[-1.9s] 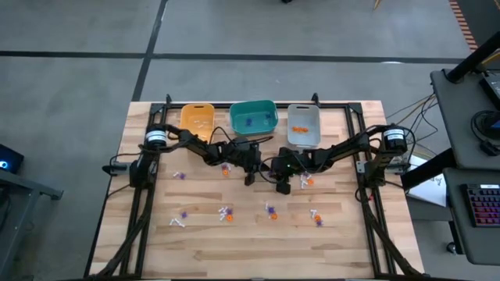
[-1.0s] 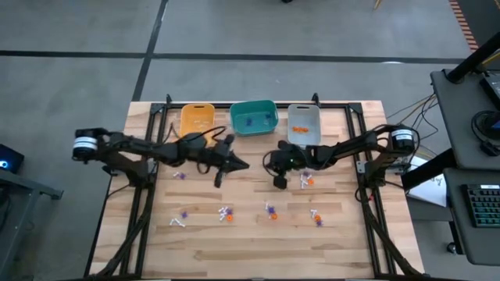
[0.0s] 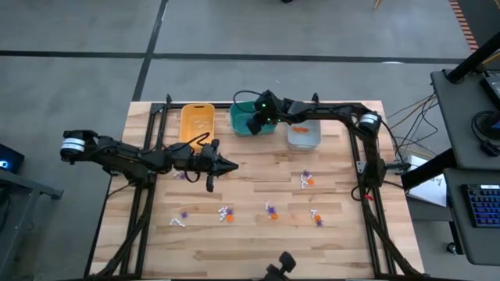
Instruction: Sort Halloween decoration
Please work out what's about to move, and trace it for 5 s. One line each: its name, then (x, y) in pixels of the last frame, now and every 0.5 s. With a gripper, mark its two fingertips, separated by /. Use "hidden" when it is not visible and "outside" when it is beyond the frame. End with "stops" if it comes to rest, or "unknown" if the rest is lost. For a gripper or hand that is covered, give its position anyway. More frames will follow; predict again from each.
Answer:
robot's left gripper: (238, 167)/(238, 167) (238, 170)/(238, 170) (205, 182)/(205, 182) (194, 200)/(194, 200) (185, 216)/(185, 216) (171, 220)/(176, 223) (167, 220)/(173, 224) (169, 221)/(172, 223) (169, 221)/(169, 221) (186, 199)/(186, 199) (197, 150)/(197, 150)
robot's right gripper: (254, 117)/(256, 116) (250, 123)/(253, 119) (250, 142)/(251, 138) (253, 144)/(254, 140) (255, 145)/(255, 142) (255, 146)/(256, 142) (255, 146)/(256, 143) (254, 146)/(255, 143) (255, 146)/(256, 144) (259, 149)/(259, 146) (261, 149)/(262, 147)

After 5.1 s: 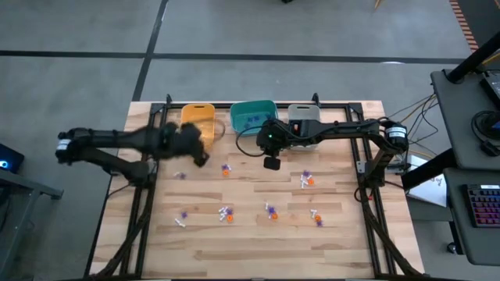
robot's left gripper: (197, 140)/(197, 140) (198, 121)/(198, 121) (195, 124)/(196, 124) (197, 121)/(199, 122) (223, 121)/(224, 123) (238, 148)/(238, 151) (238, 154)/(238, 157) (233, 150)/(233, 153) stops
robot's right gripper: (261, 149)/(262, 146) (261, 149)/(261, 146) (259, 148)/(260, 145) (272, 153)/(273, 150) (292, 181)/(293, 178) (303, 188)/(305, 185) (298, 185)/(300, 183) (304, 188)/(307, 187) (299, 188)/(302, 186) stops

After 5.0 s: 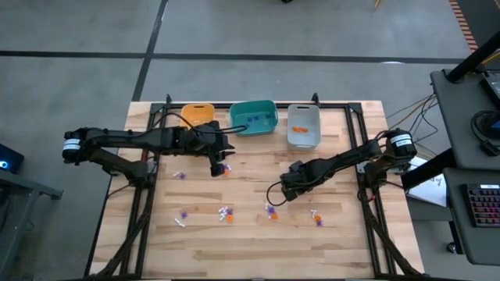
robot's left gripper: (234, 149)/(234, 152) (234, 149)/(234, 152) (234, 149)/(234, 152) (235, 148)/(235, 151) (235, 150)/(236, 153) (225, 146)/(226, 150) (207, 136)/(208, 139) (202, 135)/(203, 138) (205, 137)/(206, 140) (207, 152)/(208, 154) (211, 158)/(213, 160)
robot's right gripper: (299, 188)/(301, 187) (296, 184)/(297, 183) (292, 182)/(297, 179) (291, 183)/(293, 181) (281, 177)/(282, 177) (238, 138)/(238, 138) (212, 117)/(212, 117) (202, 121)/(202, 121) (203, 125)/(205, 121) (232, 135)/(233, 131) (253, 152)/(253, 149)

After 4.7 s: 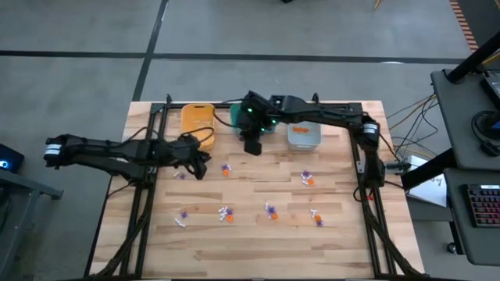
orange toy pumpkin: (226, 173) (226, 173) hidden hidden hidden hidden hidden hidden (237, 173) stops
robot's left gripper: (209, 155)/(211, 157) (216, 161)/(217, 163) (223, 167)/(224, 169) (224, 173)/(224, 175) (224, 171)/(225, 178) (226, 170)/(228, 179) (227, 172)/(228, 178) (228, 173)/(229, 176) (237, 172)/(238, 174) (243, 169)/(244, 172) (244, 169)/(244, 171)
robot's right gripper: (241, 139)/(241, 136) (260, 160)/(260, 156) (269, 170)/(269, 167) (272, 169)/(272, 167) (272, 169)/(272, 166) (272, 169)/(272, 166) (272, 169)/(272, 166) (272, 169)/(272, 166) (257, 169)/(258, 167) (245, 171)/(248, 166) (244, 170)/(245, 167)

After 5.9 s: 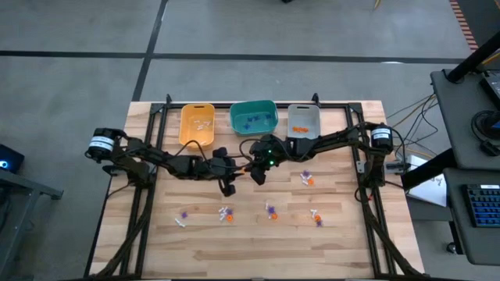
orange toy pumpkin: (241, 172) (241, 175) (241, 177) (241, 177) (241, 177) (241, 177) (241, 177) hidden hidden hidden (300, 126)
robot's left gripper: (242, 170)/(242, 172) (239, 176)/(240, 178) (238, 173)/(240, 180) (229, 170)/(232, 179) (226, 163)/(229, 172) (227, 161)/(229, 171) (227, 161)/(229, 171) (227, 161)/(230, 171) (223, 162)/(226, 171) (217, 164)/(221, 172) (201, 167)/(206, 174)
robot's right gripper: (245, 170)/(245, 170) (247, 175)/(247, 175) (247, 177)/(247, 177) (240, 179)/(240, 173) (240, 180)/(239, 171) (240, 179)/(240, 171) (240, 177)/(240, 174) (248, 164)/(249, 161) (295, 122)/(297, 119) (303, 119)/(307, 116) (300, 118)/(305, 114)

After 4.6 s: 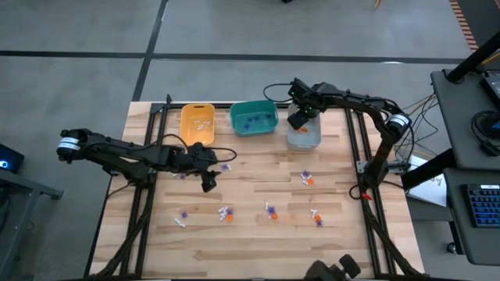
purple toy spider: (182, 176) (182, 176) hidden hidden hidden hidden hidden (230, 174) (241, 186) (248, 194) (248, 194)
robot's left gripper: (217, 164)/(220, 172) (196, 168)/(202, 174) (181, 170)/(189, 174) (177, 173)/(185, 177) (179, 174)/(185, 178) (184, 175)/(186, 176) (192, 175)/(192, 175) (219, 172)/(219, 172) (232, 176)/(232, 176) (235, 182)/(235, 182) (246, 195)/(246, 195)
robot's right gripper: (302, 118)/(307, 115) (299, 118)/(303, 114) (295, 116)/(298, 113) (295, 112)/(299, 109) (295, 112)/(298, 109) (295, 112)/(298, 109) (292, 116)/(295, 113) (269, 142)/(270, 138) (245, 167)/(244, 161) (259, 179)/(258, 172) (263, 194)/(263, 187)

